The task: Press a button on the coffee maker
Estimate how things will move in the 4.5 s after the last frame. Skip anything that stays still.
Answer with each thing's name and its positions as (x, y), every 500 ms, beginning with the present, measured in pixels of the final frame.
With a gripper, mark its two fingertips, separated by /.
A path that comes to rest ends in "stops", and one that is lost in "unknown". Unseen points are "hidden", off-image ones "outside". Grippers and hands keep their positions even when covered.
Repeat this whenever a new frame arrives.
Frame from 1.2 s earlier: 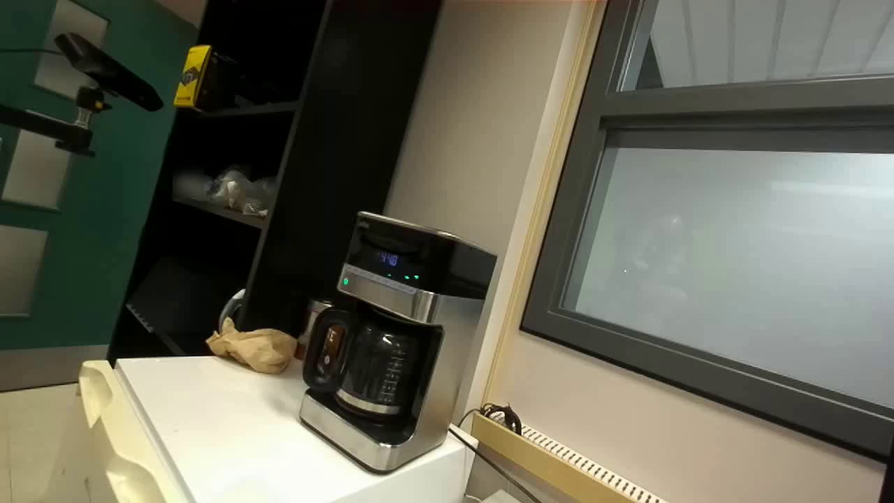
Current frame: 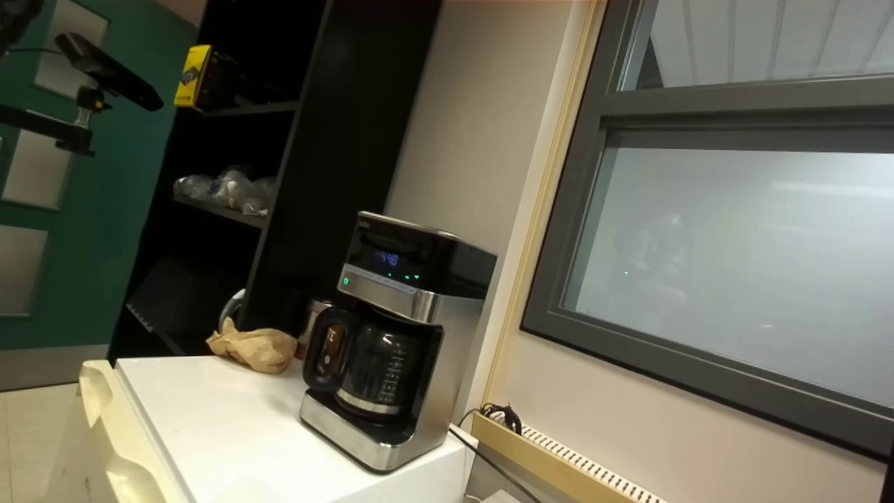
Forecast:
gripper: outside (160, 201)/(132, 197) (317, 294)/(287, 287) (377, 302)/(377, 302) (397, 300)/(396, 300) (405, 298)/(404, 298) (409, 297)/(408, 297) (403, 300)/(403, 300) (363, 318)/(362, 318) unknown

